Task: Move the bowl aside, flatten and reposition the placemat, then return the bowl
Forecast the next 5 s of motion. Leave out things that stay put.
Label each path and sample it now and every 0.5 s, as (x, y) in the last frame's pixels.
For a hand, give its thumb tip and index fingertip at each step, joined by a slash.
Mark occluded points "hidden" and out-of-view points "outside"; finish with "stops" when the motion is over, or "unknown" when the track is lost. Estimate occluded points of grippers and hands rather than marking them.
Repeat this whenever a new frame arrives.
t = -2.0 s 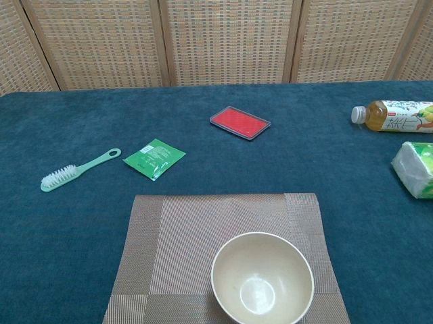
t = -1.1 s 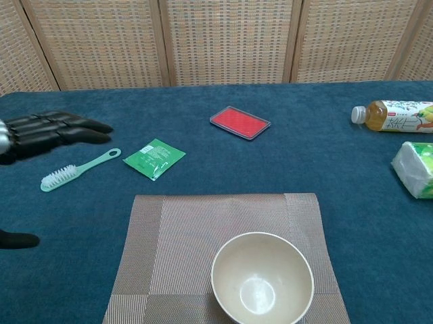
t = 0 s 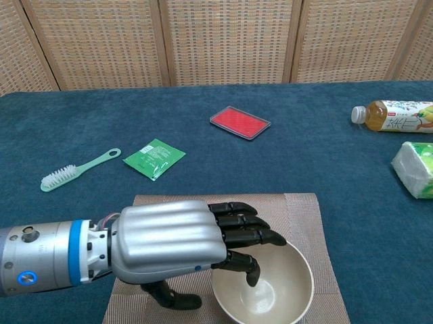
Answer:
beige bowl: (262, 279) (266, 267) (197, 144) (79, 120) (34, 129) (31, 137) stops
left robot hand: (200, 302)/(252, 284) (216, 273)/(222, 272) (163, 163)/(167, 158) (57, 137)/(60, 129) (17, 144)/(21, 116) (25, 174)/(42, 123) (52, 228)/(94, 190) (63, 296)/(105, 274) (78, 320)/(118, 302) (85, 323)/(126, 314) (104, 323)/(141, 317)

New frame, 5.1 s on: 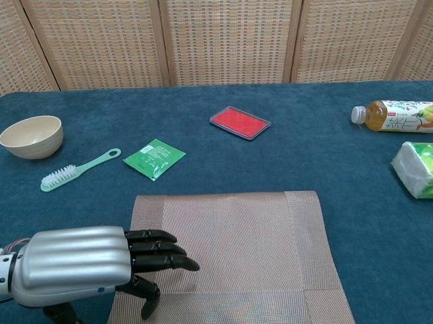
brown woven placemat: (229, 261) (230, 260) (232, 259) (234, 258) (236, 258) (238, 257) (237, 255) (238, 211) (228, 214) (227, 221) (227, 221)
left robot hand: (108, 323)/(144, 317) (112, 323)/(147, 315) (119, 323)/(151, 313) (125, 323)/(151, 318) (135, 317)/(151, 318) (141, 311)/(146, 313) (172, 218)/(177, 216) (171, 92)/(175, 88) (142, 88)/(142, 62) (129, 84)/(123, 25) outside

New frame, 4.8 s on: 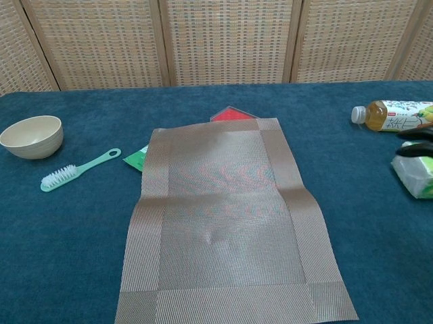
brown woven placemat: (227, 221) (227, 221) (227, 221) (226, 221) (219, 217) (225, 224) (255, 228) (292, 202) (291, 173) (283, 177) (279, 179)
green sachet: (154, 159) (154, 159) (154, 159) (154, 159) (154, 159) (153, 165) stops
right robot hand: (432, 226)/(398, 153) (415, 296)/(316, 221) (375, 318)/(279, 265) (348, 313)/(259, 265) (319, 289)/(243, 245) (306, 269)/(296, 272) (346, 244)/(338, 247) (368, 148)/(357, 149) (349, 97)/(340, 99) outside outside

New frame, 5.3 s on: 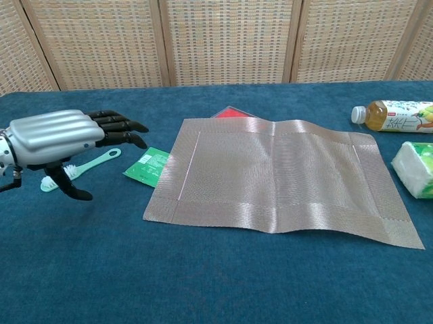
brown woven placemat: (279, 179) (279, 179) (279, 179) (283, 178) (285, 178) (286, 178) (276, 184) (250, 200) (222, 215) (198, 225) (183, 230)
left robot hand: (91, 198)/(145, 147) (123, 215)/(177, 171) (143, 216)/(194, 176) (160, 212)/(202, 182) (163, 202)/(203, 181) (180, 185)/(196, 179) (172, 181)/(181, 181) (136, 204)/(144, 207) (98, 227)/(105, 233) (63, 243)/(70, 248) (40, 252)/(49, 256)

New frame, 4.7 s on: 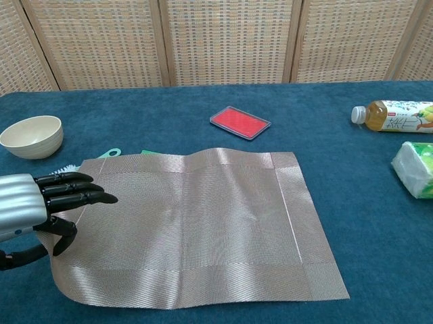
beige bowl: (32, 137) (32, 137) (32, 137) (32, 137) (32, 137) (43, 133) (81, 125) (144, 163) (177, 237) (171, 247) (162, 248)
brown woven placemat: (188, 229) (180, 232) (177, 233) stops
left robot hand: (47, 250)/(55, 254) (35, 254)/(45, 258) (10, 181)/(42, 129) (0, 152)/(18, 93) (5, 155)/(14, 127) (18, 144)/(27, 132) (51, 129)/(57, 120) (104, 166)/(110, 162) (130, 239)/(137, 240) (117, 255)/(152, 225) (97, 256)/(173, 180)

